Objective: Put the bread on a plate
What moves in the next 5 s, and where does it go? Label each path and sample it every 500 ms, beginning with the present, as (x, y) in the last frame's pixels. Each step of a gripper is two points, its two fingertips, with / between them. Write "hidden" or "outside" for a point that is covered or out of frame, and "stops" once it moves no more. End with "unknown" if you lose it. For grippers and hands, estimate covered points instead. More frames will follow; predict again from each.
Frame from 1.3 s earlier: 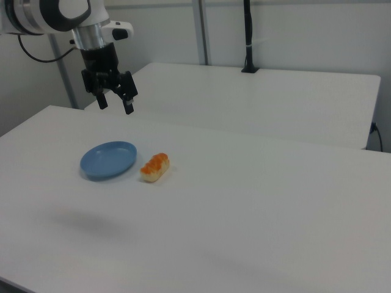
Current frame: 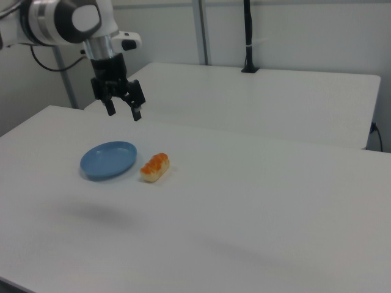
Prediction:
bread roll: (155, 167) (155, 167) (155, 167) (155, 167) (146, 164) (127, 158) (108, 152) (109, 159) stops
gripper: (138, 119)/(114, 115) (156, 143)/(134, 138) (157, 161)/(136, 157) (163, 166)/(144, 161) (167, 171)/(154, 168) (158, 157)/(146, 155) (116, 153)/(105, 151) (119, 162)/(106, 159) (126, 137)/(107, 133) (147, 124)/(125, 122) (139, 117)/(116, 112)

